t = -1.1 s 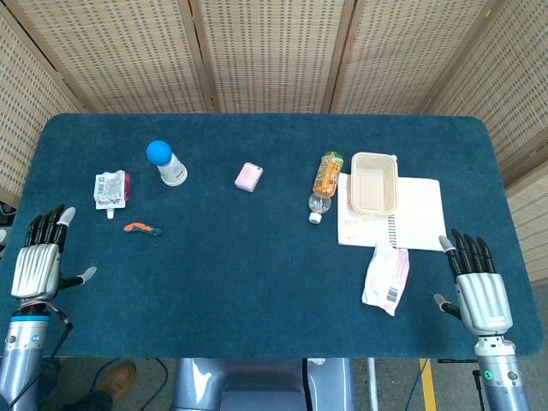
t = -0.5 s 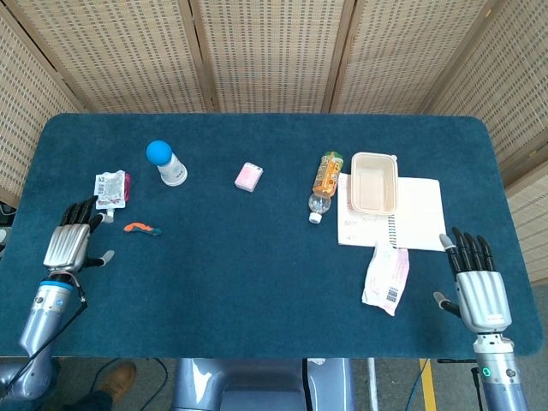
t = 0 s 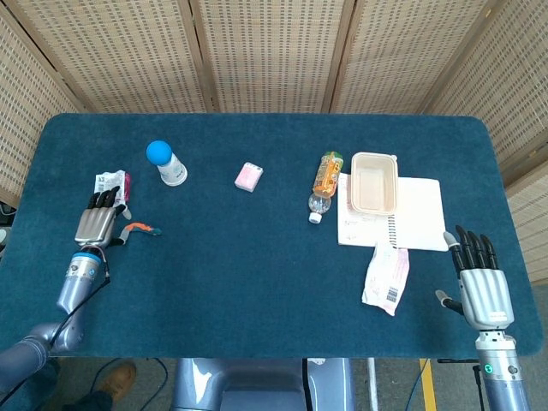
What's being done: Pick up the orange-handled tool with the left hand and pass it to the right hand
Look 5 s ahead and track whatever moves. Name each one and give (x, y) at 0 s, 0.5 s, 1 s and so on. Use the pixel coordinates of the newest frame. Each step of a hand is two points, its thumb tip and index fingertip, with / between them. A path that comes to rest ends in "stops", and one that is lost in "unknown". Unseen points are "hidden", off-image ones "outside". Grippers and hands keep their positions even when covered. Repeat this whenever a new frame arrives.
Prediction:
orange and teal tool-shaped putty: (142, 229) (142, 229) (142, 229) (150, 228) (187, 226) (250, 237) (282, 241) (299, 241) stops
left robot hand: (128, 229)/(129, 218) (135, 230)/(138, 220) (136, 231)/(138, 222) (142, 228)/(144, 222) (181, 227)/(186, 220) (245, 238)/(251, 232) (277, 242)/(283, 236) (293, 242)/(298, 235) (297, 244)/(301, 236) stops
right robot hand: (437, 292)/(445, 233) (438, 292)/(446, 233) (437, 292)/(445, 233) (433, 292)/(442, 233) (417, 287)/(422, 229) (379, 275)/(373, 229) (346, 268)/(337, 231) (318, 263)/(309, 231) (307, 256)/(300, 233) (303, 251)/(299, 236) (301, 250)/(297, 239)

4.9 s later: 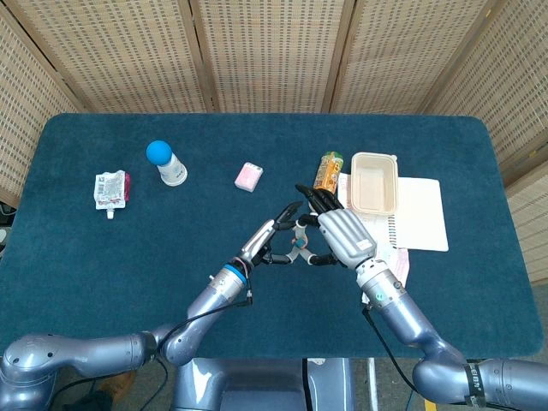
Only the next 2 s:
orange and teal tool-shaped putty: (299, 243) (297, 244) (291, 249) (297, 235) (332, 223)
left robot hand: (296, 247)/(300, 238) (295, 248)/(298, 239) (289, 249)/(293, 241) (264, 223)/(269, 219) (215, 205)/(221, 200)
right robot hand: (301, 250)/(298, 238) (299, 250)/(295, 241) (294, 253)/(290, 245) (311, 243)/(307, 235) (345, 228)/(341, 221)

